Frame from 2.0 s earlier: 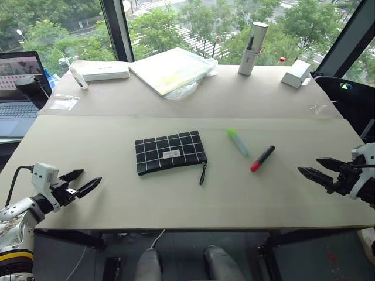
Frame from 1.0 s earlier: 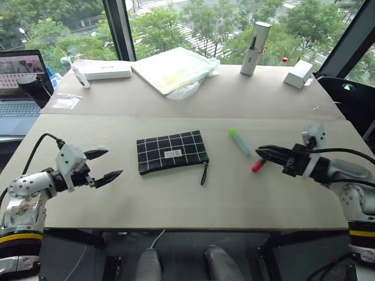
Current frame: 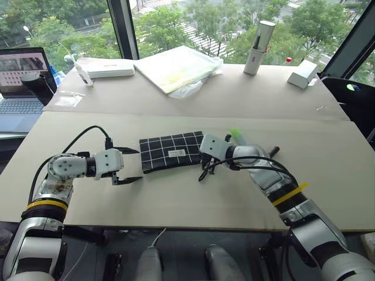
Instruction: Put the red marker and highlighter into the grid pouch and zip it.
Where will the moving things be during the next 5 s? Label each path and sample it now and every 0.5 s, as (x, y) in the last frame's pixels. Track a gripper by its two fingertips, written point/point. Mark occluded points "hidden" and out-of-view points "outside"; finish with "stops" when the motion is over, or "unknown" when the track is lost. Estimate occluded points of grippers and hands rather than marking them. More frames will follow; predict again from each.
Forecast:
black grid zipper pouch: (175, 152) (177, 151) (178, 150) (178, 149) (175, 142) (175, 131) (176, 135) (179, 134) (180, 133) (184, 133) (182, 129)
left gripper: (143, 177)/(140, 152) (153, 173)/(150, 150) (163, 168)/(160, 148) (169, 162)/(167, 160) (166, 154)/(164, 152) (168, 141)/(165, 139) (169, 149)/(167, 147) (172, 148)/(170, 146) (173, 146)/(171, 145) stops
right gripper: (199, 159)/(200, 151) (200, 159)/(201, 151) (200, 159)/(202, 152) (200, 159)/(202, 152) (200, 138)/(209, 128) (212, 144)/(223, 135) (211, 142)/(222, 135) (204, 139)/(214, 134) (203, 136)/(207, 133) (179, 153)/(182, 151) (175, 150)/(179, 148)

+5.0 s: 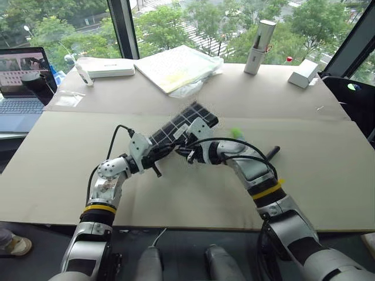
black grid zipper pouch: (182, 129) (184, 130) (186, 132) (188, 132) (188, 131) (188, 131) (189, 131) (187, 131) (184, 134) (189, 136) (191, 136)
black marker with red cap: (268, 159) (268, 160) (269, 160) (270, 160) (270, 160) (270, 160) (273, 163) hidden (244, 126) (227, 135) (229, 137)
right gripper: (175, 150)/(179, 148) (204, 148)/(214, 144) (233, 146)/(249, 140) (264, 141)/(285, 136) (261, 147)/(280, 143) (258, 154)/(275, 151) (265, 161)/(272, 159) (272, 159)/(275, 157) (245, 128)/(249, 124) (228, 137)/(231, 132) (231, 138)/(233, 133)

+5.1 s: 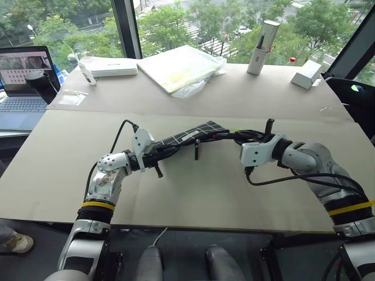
black marker with red cap: (230, 136) (207, 142) hidden hidden hidden hidden hidden hidden hidden hidden hidden
green highlighter: (243, 143) (243, 143) (243, 143) hidden (243, 143) (246, 142) (250, 130) (247, 121) (230, 143) hidden hidden
right gripper: (232, 138)/(234, 132) (202, 143)/(205, 138) (192, 144)/(195, 135) (213, 144)/(218, 121) (233, 145)/(242, 134) (243, 145)/(252, 140) (248, 135)/(255, 130) (246, 128)/(251, 122) (230, 149)/(234, 140) (220, 151)/(224, 137) (211, 147)/(217, 126)

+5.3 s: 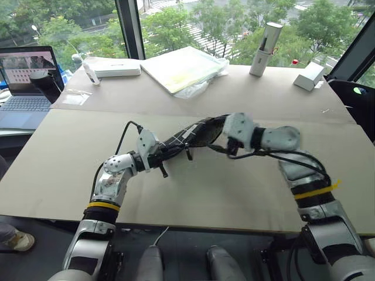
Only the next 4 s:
black grid zipper pouch: (194, 135) (194, 142) (194, 142) (193, 142) (194, 142) (195, 142) (210, 149) (215, 155) (214, 157)
left gripper: (184, 147)/(182, 145) (184, 149)/(182, 147) (184, 149)/(181, 148) (183, 149)/(181, 148) (183, 150)/(180, 148) (183, 150)/(180, 148) (198, 153)/(196, 151) (207, 162)/(203, 149) (207, 161)/(200, 143)
right gripper: (206, 145)/(213, 119) (201, 178)/(212, 161) (179, 168)/(192, 157) (184, 157)/(189, 152) (216, 154)/(220, 151) (234, 156)/(242, 150) (260, 175)/(269, 165) (268, 181)/(278, 170) (267, 177)/(278, 167)

